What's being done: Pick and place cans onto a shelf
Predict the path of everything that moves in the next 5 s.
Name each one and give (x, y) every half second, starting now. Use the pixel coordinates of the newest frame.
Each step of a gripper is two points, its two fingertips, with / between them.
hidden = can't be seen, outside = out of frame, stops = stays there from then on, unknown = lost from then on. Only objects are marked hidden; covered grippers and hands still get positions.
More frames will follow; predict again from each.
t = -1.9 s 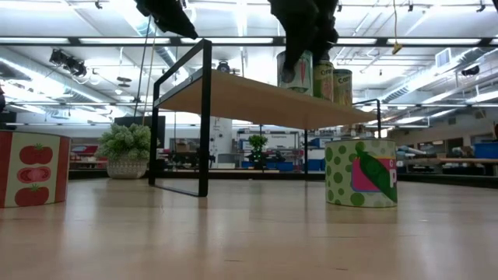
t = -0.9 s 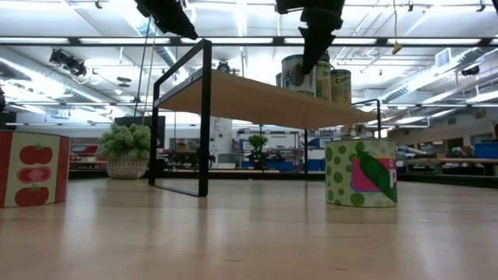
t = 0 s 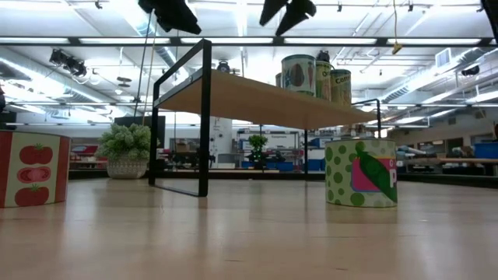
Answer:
green dotted peas can: (361, 173) (361, 173) (361, 173) (361, 173) (361, 173) (360, 173) (360, 173) (334, 133) (291, 66) (258, 24) (248, 42)
robot's left gripper: (201, 32)/(197, 23) (170, 16)/(162, 4) (164, 16)/(157, 5) (158, 24)/(150, 14) (157, 25)/(149, 14) (157, 25)/(149, 15) (156, 26)/(148, 15) (157, 27)/(149, 17) (158, 26)/(150, 16) (160, 24)/(153, 15) (161, 23)/(154, 14)
robot's right gripper: (261, 23)/(277, 34) outside/(259, 12) (311, 16)/(297, 47) (345, 87)/(317, 113) (379, 121)/(321, 135) (386, 157)/(327, 156) (382, 181)/(334, 177) (357, 154)/(318, 156) (300, 42)/(283, 68) (252, 16)/(253, 37) (238, 41)/(245, 49)

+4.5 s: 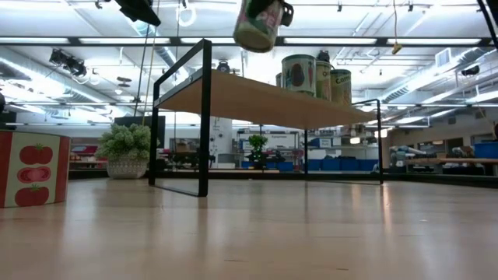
green dotted peas can: (258, 24) (248, 42) (258, 68) (261, 77) (263, 84) (266, 91) (272, 93) stops
robot's left gripper: (160, 24)/(153, 15) (161, 23)/(154, 14) (161, 24)/(155, 13) (161, 24)/(154, 13) (161, 24)/(154, 13) (161, 24)/(154, 13) (161, 23)/(154, 13) (93, 9)/outside (52, 46)/outside (46, 12)/outside (18, 67)/outside
robot's right gripper: (252, 16)/(253, 37) (238, 41)/(245, 49) (247, 72)/(253, 77) (251, 79)/(256, 83) (254, 81)/(259, 86) (249, 80)/(256, 82) (252, 82)/(259, 82) (213, 15)/(221, 28) outside outside outside

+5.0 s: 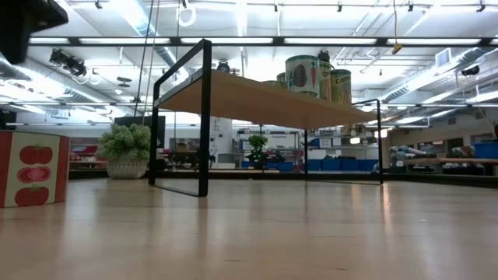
red tomato can: (30, 169) (30, 169) (37, 169) (36, 170) (37, 83) (109, 30) (229, 14) (260, 61) (263, 75) (268, 76) (269, 76)
robot's left gripper: (18, 67)/outside outside (66, 143)/(9, 133) (76, 164)/(23, 162) (73, 136)/(21, 117) outside (251, 1)/outside (262, 73)/(276, 54) (266, 79)/(277, 66) (270, 67)/(281, 53) (235, 27)/(236, 2)

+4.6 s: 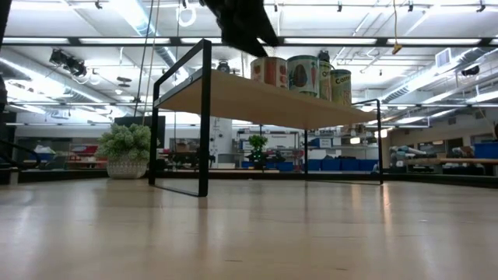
robot's left gripper: (268, 58)/(278, 45) (222, 15)/outside (93, 9)/outside outside outside outside (8, 164)/outside (10, 166)/outside outside outside outside

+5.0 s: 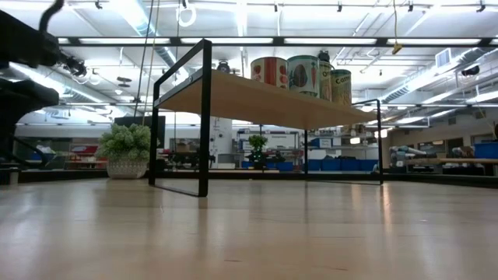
robot's left gripper: outside (2, 172)/outside outside (4, 154)/(4, 154) (92, 7)/(92, 7) (201, 29)/(201, 29) (220, 86)/(220, 86) (230, 90)/(230, 89) (225, 94)/(232, 90) (216, 95)/(224, 90) (210, 91)/(217, 85)

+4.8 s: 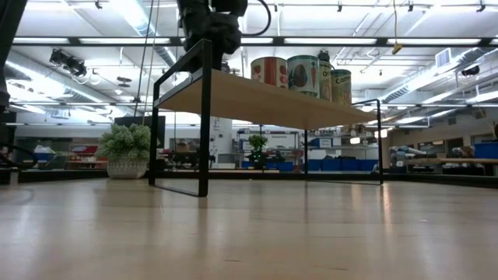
short teal can: hidden hidden hidden hidden hidden (236, 80) (233, 81) (231, 77) (239, 55) (244, 39) (239, 42)
robot's left gripper: (211, 94)/(218, 89) (215, 85)/(216, 80) (219, 84)/(212, 76) (232, 81)/(220, 73) (232, 92)/(223, 85) (229, 94)/(225, 89) (235, 89)/(234, 87) (231, 75)/(230, 76) (240, 45)/(240, 45) (244, 38)/(245, 37) (244, 45)/(245, 42)

